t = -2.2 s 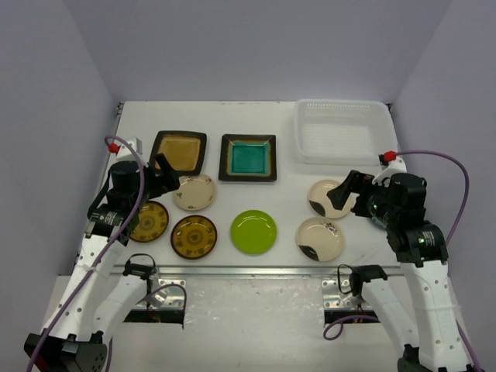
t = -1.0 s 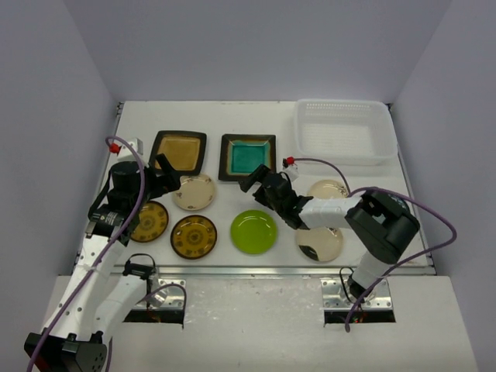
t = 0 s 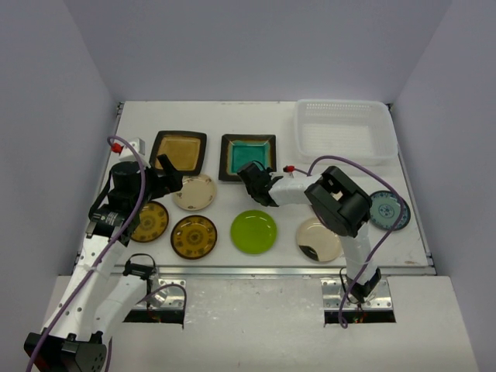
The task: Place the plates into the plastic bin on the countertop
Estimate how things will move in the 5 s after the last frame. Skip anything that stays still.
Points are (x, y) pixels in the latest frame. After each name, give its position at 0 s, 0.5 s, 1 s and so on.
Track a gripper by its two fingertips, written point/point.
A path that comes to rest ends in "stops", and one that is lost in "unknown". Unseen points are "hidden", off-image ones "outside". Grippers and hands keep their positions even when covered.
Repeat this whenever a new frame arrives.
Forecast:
teal square plate: (248, 157) (250, 155) (250, 148) (263, 129) (315, 126) (335, 127) (333, 127) (335, 135) stops
robot's left gripper: (151, 179)/(178, 174) (151, 179)/(178, 174) (152, 179)/(179, 175) (151, 180)/(178, 175) (151, 180)/(178, 175) (153, 180)/(180, 175) (153, 180)/(180, 176) (153, 180)/(181, 176) (154, 184)/(180, 176) (135, 166)/(161, 152) (138, 182)/(165, 172)
robot's right gripper: (249, 177)/(250, 180) (253, 173)/(253, 173) (257, 168)/(257, 168) (265, 141)/(265, 141) (333, 138)/(333, 139) (341, 137)/(341, 138) (339, 141)/(339, 141) (345, 119)/(344, 143) (335, 101)/(338, 127) (228, 148)/(245, 150) (203, 160)/(219, 165)

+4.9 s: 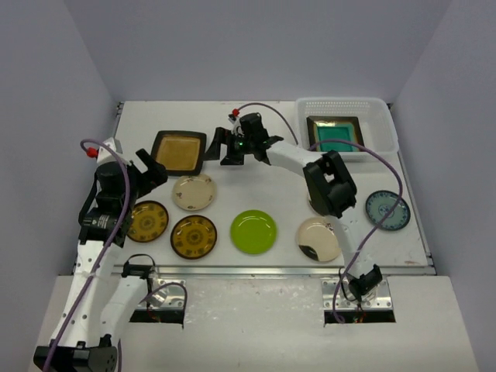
amber square plate with black rim: (178, 153) (178, 153) (178, 153) (182, 149) (199, 110) (290, 104) (341, 123) (348, 132) (346, 134) (340, 135) (337, 132)
robot's left gripper: (134, 179)/(160, 168) (145, 181)/(171, 173) (148, 181)/(174, 174) (149, 181)/(176, 175) (149, 181)/(175, 175) (149, 181)/(175, 175) (151, 181)/(178, 177) stops
robot's right gripper: (204, 158)/(221, 162) (199, 154)/(207, 160) (200, 154)/(200, 154) (201, 147)/(201, 147) (223, 110)/(223, 110) (313, 114)/(313, 114) (348, 141)/(348, 141) (354, 141)/(354, 141) (349, 146)/(349, 146) (346, 143)/(346, 144) (343, 131)/(342, 148)

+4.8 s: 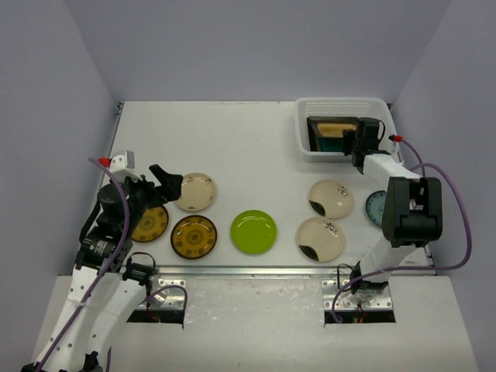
cream plate with dark patch: (331, 199) (331, 199) (331, 199) (331, 199) (330, 199) (330, 198) (311, 199) (279, 181) (267, 190) (276, 185) (312, 141)
robot's left gripper: (153, 182)/(180, 177) (153, 182)/(180, 178) (160, 183)/(186, 179) (240, 190)/(259, 187) (304, 197)/(317, 195) (311, 194)/(315, 193) (295, 195)/(295, 195) (258, 176)/(258, 176) (244, 188)/(244, 188) (239, 191)/(247, 192) (151, 176)/(175, 176)
robot's right gripper: (344, 133)/(344, 138) (343, 124)/(342, 149) (327, 106)/(333, 131) (308, 176)/(327, 184) (323, 201)/(346, 206) (323, 205)/(346, 209) (320, 208)/(342, 213) (303, 199)/(320, 206) (288, 194)/(295, 198) (282, 195)/(282, 195) (319, 161)/(319, 161)

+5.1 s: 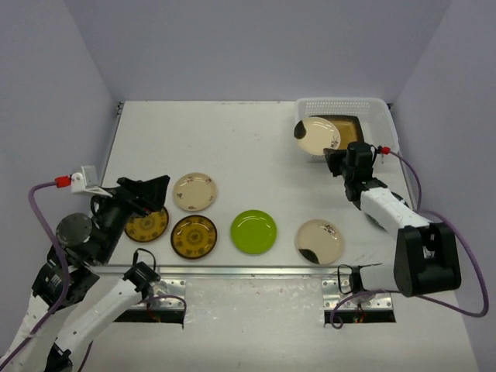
cream plate with dark patch: (317, 136) (323, 131) (329, 126) (337, 134) stops
lime green round plate: (253, 232) (253, 232) (253, 232) (253, 232) (253, 232) (253, 232) (255, 212) (256, 191) (319, 137) (343, 126) (339, 128)
robot's left gripper: (144, 180)/(169, 178) (161, 191)/(189, 190) (159, 189)/(187, 189) (158, 189)/(186, 189) (151, 188)/(179, 186) (155, 189)/(184, 187) stops
robot's right gripper: (325, 151)/(325, 151) (334, 129)/(334, 129) (337, 137)/(337, 138) (338, 119)/(340, 144) (261, 142)/(279, 148) (258, 222)/(276, 213) (267, 223)/(267, 223) (277, 187)/(277, 187) (332, 149)/(332, 149) (348, 142)/(348, 142) (349, 114)/(347, 137)

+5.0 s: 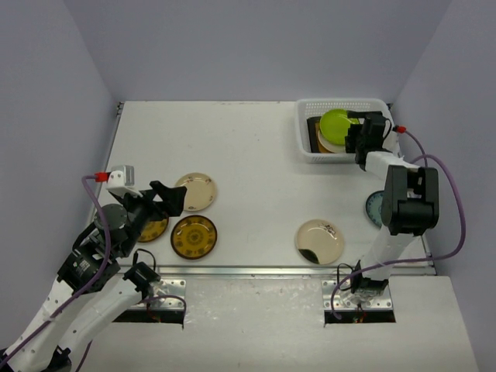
small cream floral plate: (194, 191) (194, 191) (194, 191) (194, 191) (212, 184) (325, 120) (345, 127) (340, 131) stops
cream plate with dark patch: (319, 242) (319, 242) (319, 242) (319, 242) (319, 242) (319, 242) (319, 242) (319, 242) (319, 242) (317, 242) (303, 241)
robot's left gripper: (156, 189)/(184, 188) (156, 189)/(183, 188) (149, 189)/(177, 186) (149, 189)/(177, 186) (150, 189)/(178, 187) (149, 190)/(177, 188) (149, 190)/(177, 188) (155, 189)/(183, 187) (256, 222)/(278, 226) (296, 230)/(308, 232) (301, 232)/(301, 232)
robot's right gripper: (349, 114)/(347, 137) (326, 115)/(330, 137) (222, 170)/(237, 173) (208, 191)/(216, 193) (217, 192)/(217, 192) (325, 125)/(325, 125) (353, 138)/(353, 142) (346, 117)/(350, 140) (325, 150)/(341, 162) (327, 184)/(347, 192) (327, 190)/(347, 197)

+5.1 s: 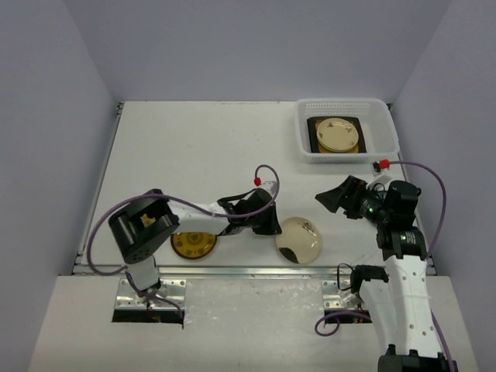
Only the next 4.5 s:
cream plate with dark patch: (299, 240) (262, 202) (265, 210) (291, 177) (346, 120) (345, 119) (341, 129) (338, 134) stops
robot's left gripper: (281, 228)/(281, 228) (239, 194)/(239, 194) (242, 203)/(242, 203) (194, 179)/(221, 179) (178, 193)/(203, 203) (182, 197)/(205, 208) (182, 197)/(206, 208) (186, 197)/(209, 208) (185, 197)/(208, 209) (187, 199)/(208, 212)
robot's right gripper: (317, 196)/(334, 200) (288, 211)/(299, 210) (282, 208)/(282, 207) (313, 178)/(313, 178) (351, 136)/(351, 136) (351, 123)/(351, 129) (347, 111)/(353, 135) (330, 182)/(357, 188) (351, 201)/(376, 197) (357, 210)/(371, 205)

